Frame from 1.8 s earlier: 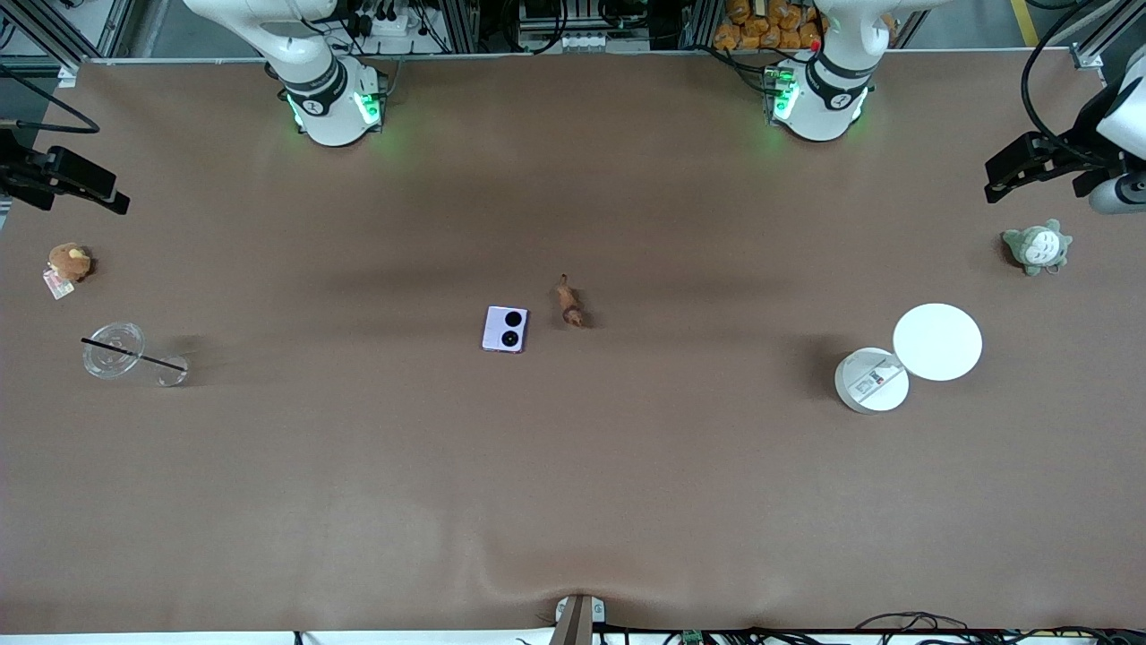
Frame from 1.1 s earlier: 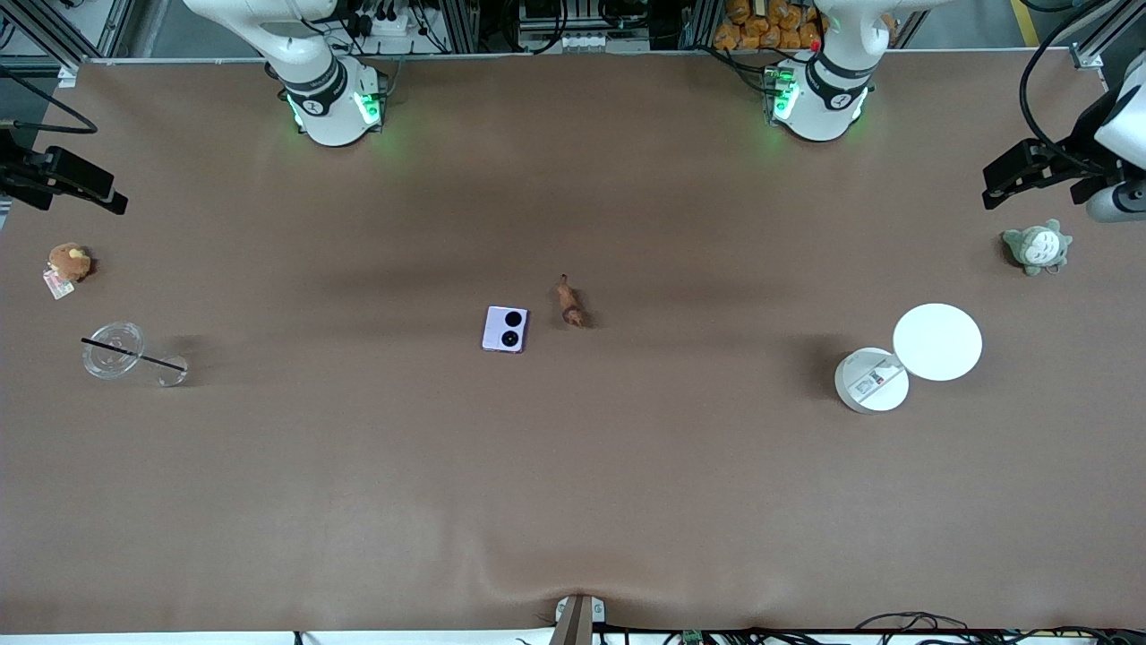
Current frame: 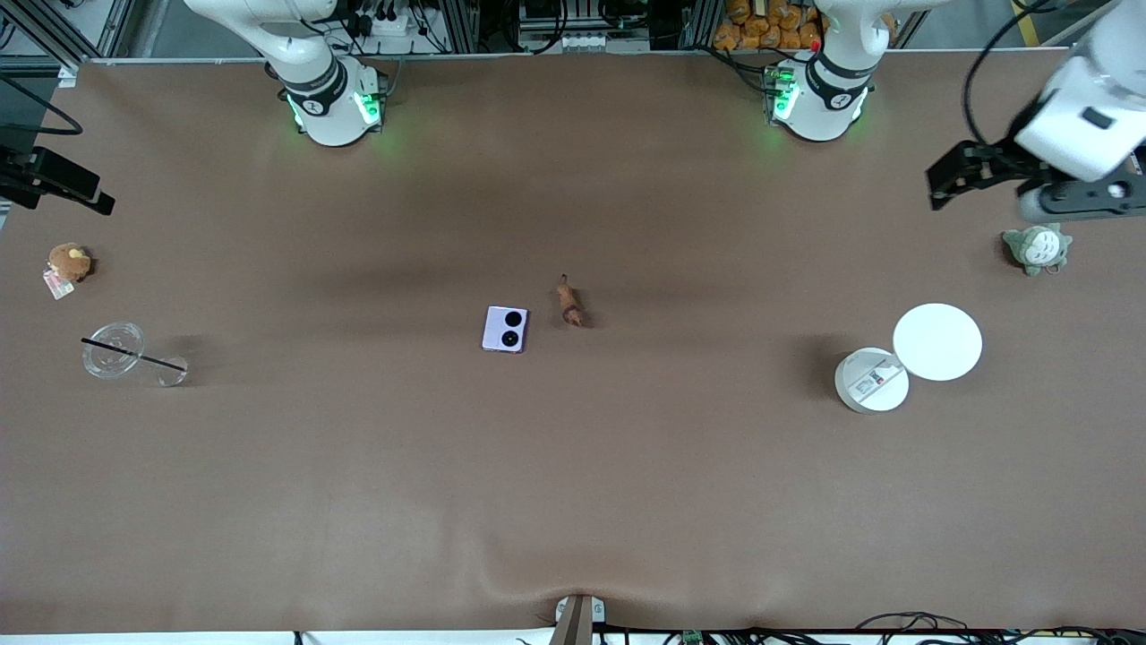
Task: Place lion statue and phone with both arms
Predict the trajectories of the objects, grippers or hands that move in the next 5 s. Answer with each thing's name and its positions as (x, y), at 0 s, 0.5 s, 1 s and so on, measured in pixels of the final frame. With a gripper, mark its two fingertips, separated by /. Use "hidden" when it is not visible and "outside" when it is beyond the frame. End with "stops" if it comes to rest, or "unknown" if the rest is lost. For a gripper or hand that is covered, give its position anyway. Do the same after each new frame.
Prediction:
robot's left gripper: (940, 206)/(1020, 200) (847, 223)/(920, 217) (746, 262)/(811, 254) (664, 310)/(722, 297) (586, 297)/(637, 278) (568, 297)/(616, 278) (546, 308)/(590, 288) (552, 311)/(590, 295) (571, 327)/(588, 320) (641, 368)/(659, 361) (748, 392)/(767, 387)
robot's right gripper: (40, 203)/(109, 208) (40, 203)/(109, 208) (40, 203)/(109, 208) (40, 203)/(109, 208) (40, 203)/(109, 208) (40, 203)/(109, 208) (40, 203)/(109, 208) (40, 203)/(109, 208) (41, 203)/(110, 209) (70, 220)/(137, 223) (202, 280)/(267, 280)

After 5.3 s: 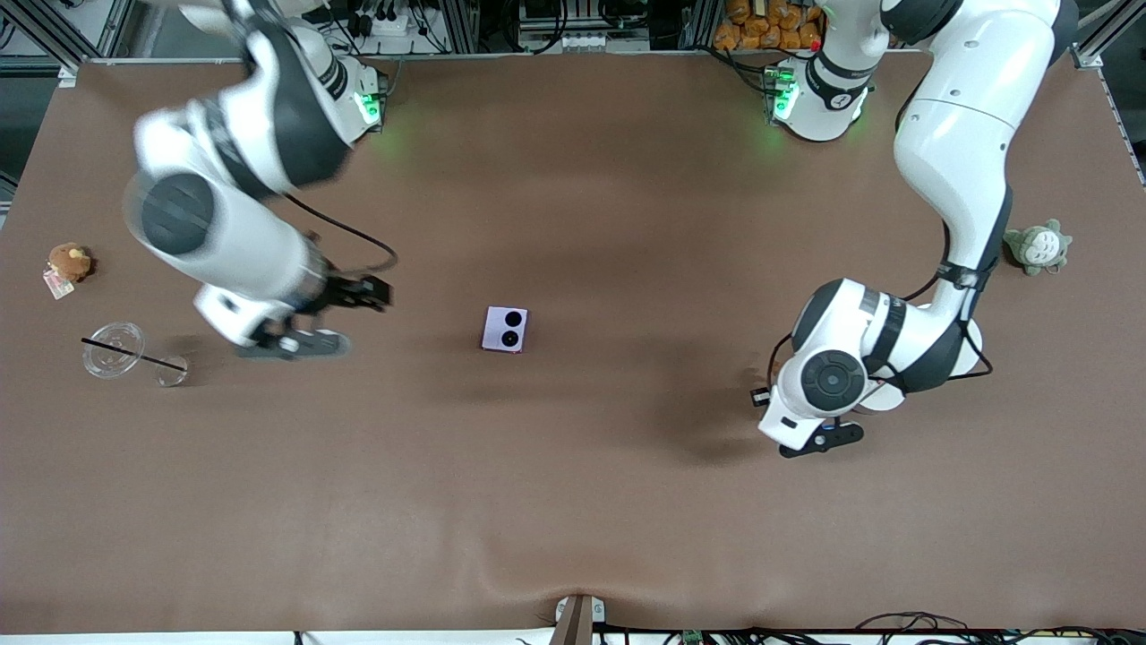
lavender flip phone: (505, 328) (505, 328) (505, 328) (505, 328) (505, 328) (505, 328) (505, 328) (505, 329) (441, 357) (313, 370) (249, 368)
robot's left gripper: (777, 393)/(796, 388) (803, 393)/(822, 388) (797, 393)/(817, 388) (796, 393)/(847, 380) (836, 367)/(900, 349) (900, 308)/(968, 284) (996, 251)/(1076, 238) (996, 220)/(1074, 207) stops
robot's right gripper: (318, 308)/(379, 305) (401, 340)/(454, 336) (456, 338)/(504, 334) (467, 332)/(513, 329) (475, 328)/(520, 329) (478, 331)/(522, 332) (478, 331)/(523, 332) (482, 333)/(525, 335) (444, 358)/(484, 364) (270, 383)/(308, 385) (223, 385)/(262, 385)

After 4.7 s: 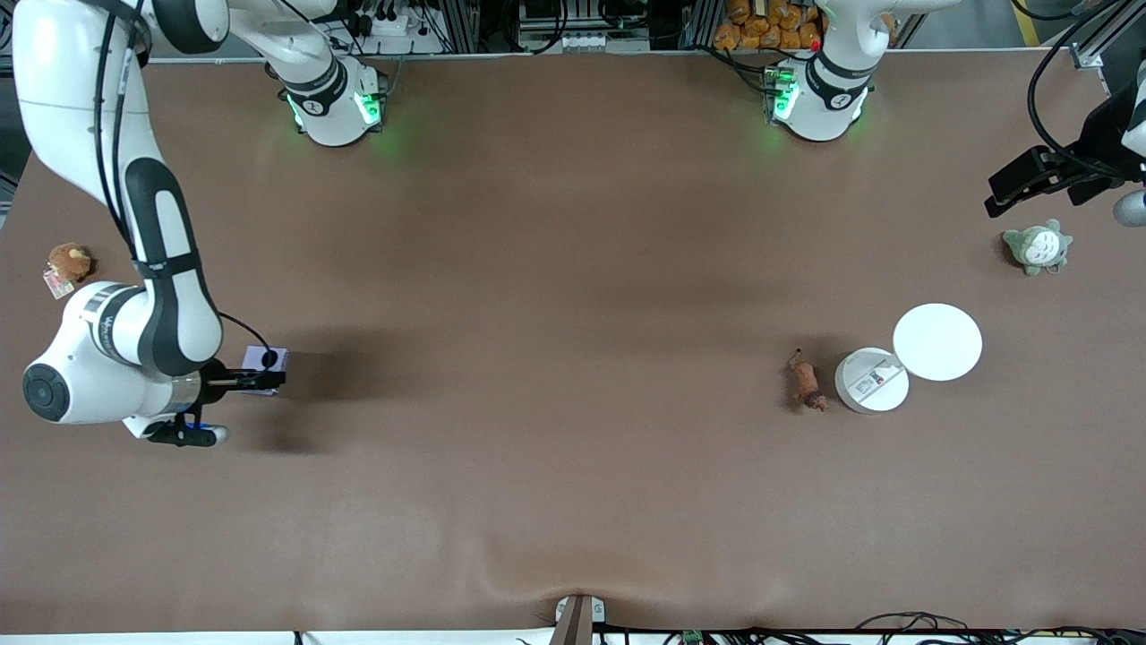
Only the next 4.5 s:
lavender flip phone: (263, 369) (242, 368) (233, 365) stops
robot's right gripper: (245, 376)/(282, 378) (218, 385)/(258, 383) (208, 370)/(250, 368) (154, 401)/(206, 396) (69, 328)/(137, 321) (46, 240)/(115, 238) (76, 210)/(143, 212) (70, 202)/(141, 205) (64, 200)/(135, 204) (61, 197)/(132, 201)

